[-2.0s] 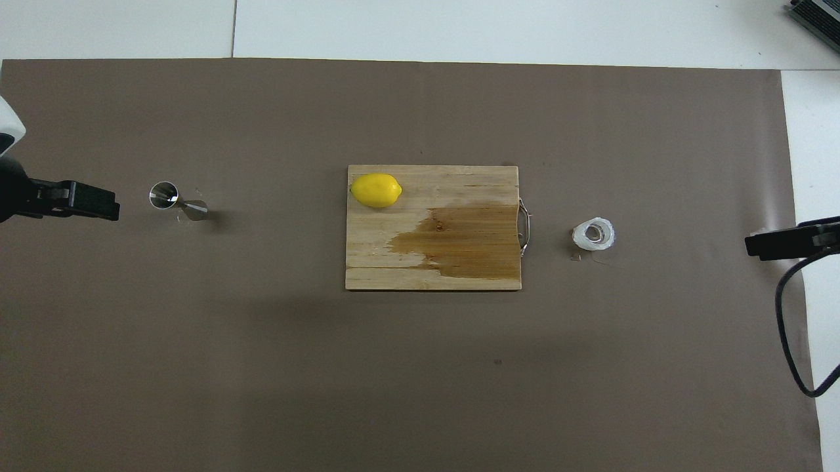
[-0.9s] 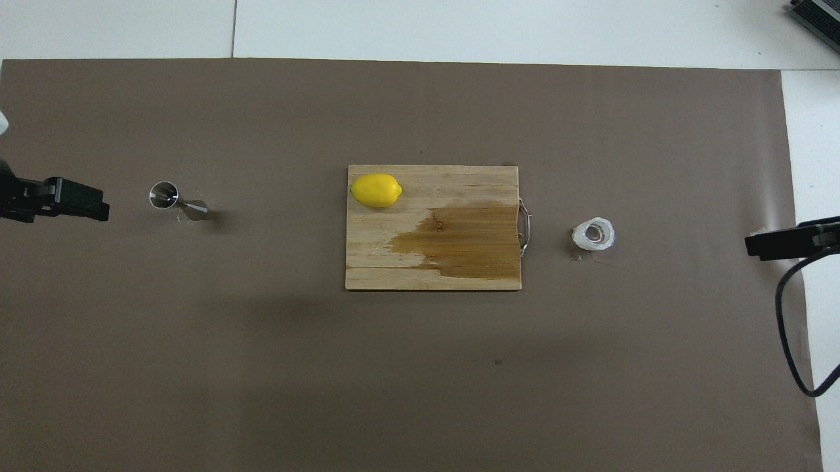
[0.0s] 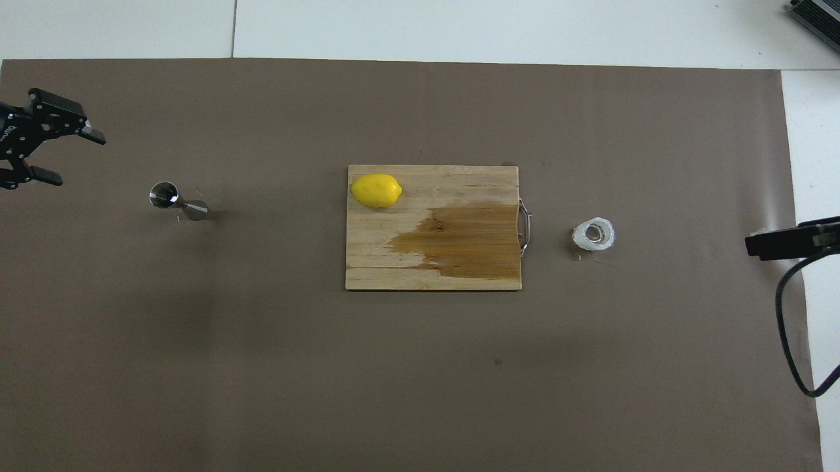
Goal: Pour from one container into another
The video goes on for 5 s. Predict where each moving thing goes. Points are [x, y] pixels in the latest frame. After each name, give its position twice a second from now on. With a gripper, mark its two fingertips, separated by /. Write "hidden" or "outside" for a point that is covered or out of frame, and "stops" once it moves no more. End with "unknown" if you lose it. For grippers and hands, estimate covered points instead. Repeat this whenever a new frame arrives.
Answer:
robot's left gripper: [97, 139]/[57, 178] [100, 145]/[79, 193] [117, 144]/[111, 194] [136, 166]/[134, 214] [156, 180]/[159, 226] [175, 180]/[183, 225] [183, 181]/[193, 225] [183, 179]/[194, 222] [188, 183]/[197, 211] [192, 190]/[193, 194] [190, 185]/[192, 189]
robot's right gripper: [827, 232]/[754, 245] [827, 232]/[754, 245] [827, 232]/[754, 245] [827, 232]/[754, 245] [827, 232]/[754, 245] [827, 232]/[754, 245] [827, 232]/[754, 245] [821, 238]/[749, 252] [827, 238]/[755, 252] [827, 249]/[754, 262] [829, 263]/[757, 276]

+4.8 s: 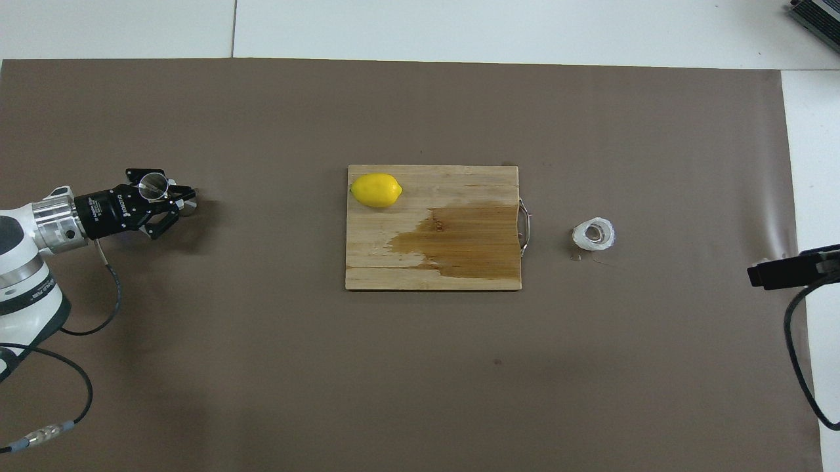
metal jigger: [169, 195] [178, 182] [229, 163] [297, 175] [364, 188] [429, 200] [441, 218] [443, 222] [434, 223] stops
robot's left gripper: [190, 187]/[192, 191] [197, 175]/[199, 179] [255, 154]/[256, 158] [333, 144]/[336, 149] [413, 166]/[415, 170] [448, 190]/[450, 195] [455, 210]/[458, 214] [450, 204]/[459, 222] [429, 185]/[451, 228] [409, 190]/[433, 231] [400, 205]/[418, 248]
robot's right gripper: [829, 262]/[757, 276] [829, 263]/[757, 276] [830, 263]/[757, 276] [833, 262]/[760, 276] [834, 262]/[761, 276] [834, 262]/[761, 276] [834, 262]/[761, 276] [834, 262]/[761, 276] [825, 271]/[754, 288] [799, 244]/[748, 291] [748, 214]/[720, 272]

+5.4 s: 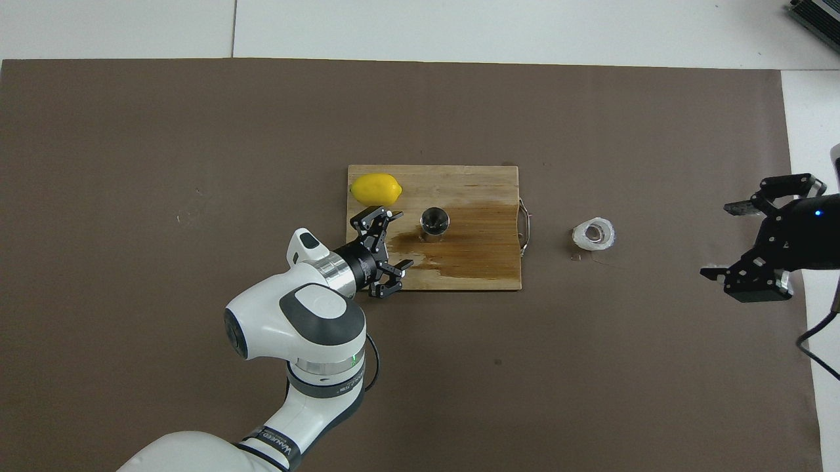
small clear glass cup: [593, 235] [593, 235] [593, 235] [593, 235] [593, 235] [593, 235] [589, 233] [566, 212] [512, 201] [480, 205] [473, 207]
robot's left gripper: [397, 212]/[408, 256] [397, 222]/[399, 266] [388, 231]/[378, 273] [365, 243]/[341, 278] [334, 245]/[296, 269] [285, 228]/[237, 242] [221, 219]/[165, 224] [123, 224]/[57, 228] [111, 219]/[39, 220] stops
robot's right gripper: [730, 212]/[708, 271] [682, 213]/[678, 266] [625, 213]/[626, 258] [598, 215]/[600, 259] [588, 213]/[589, 256] [582, 214]/[583, 257] [571, 223]/[571, 244] [548, 201]/[546, 223] [495, 200]/[493, 212] [470, 202]/[468, 214] [453, 210]/[452, 222]

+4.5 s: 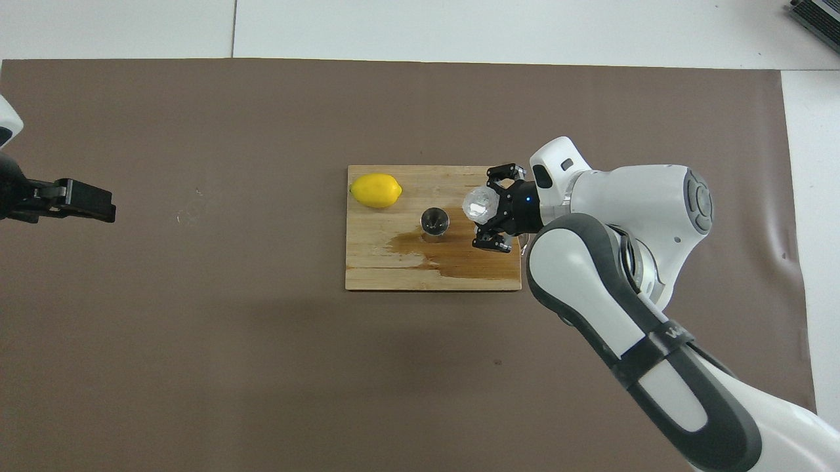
small clear glass cup: [480, 205] [473, 207] [466, 210] [459, 212] [458, 212] [457, 212] [488, 211] [529, 210] [585, 236] [599, 247] [601, 247]
robot's right gripper: [471, 202]/[468, 214] [453, 210]/[452, 221] [457, 209]/[457, 220] [459, 204]/[459, 215] [460, 204]/[460, 215] [451, 204]/[451, 215] [455, 201]/[455, 212] [513, 206]/[512, 217] [560, 232]/[560, 243] [574, 244]/[574, 254] [580, 233]/[580, 260]

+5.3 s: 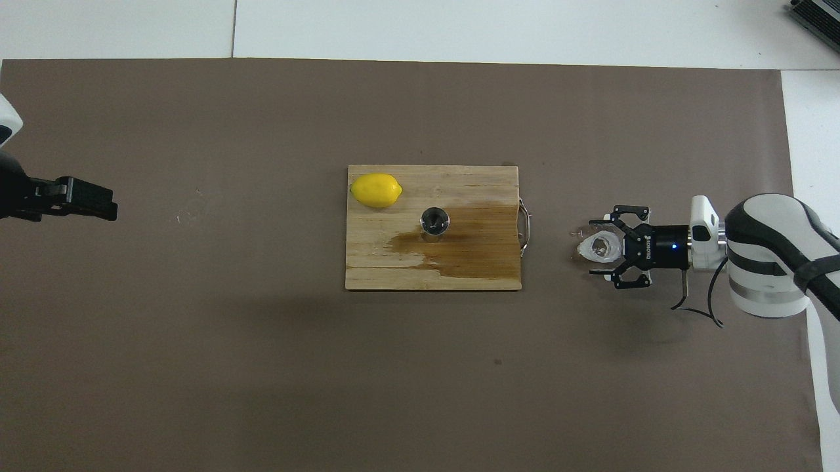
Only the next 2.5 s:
robot's right gripper: [590, 224]/[591, 268] [629, 233]/[630, 277] [678, 230]/[674, 276] [672, 232]/[650, 263] [670, 236]/[627, 253] [700, 236]/[640, 234]

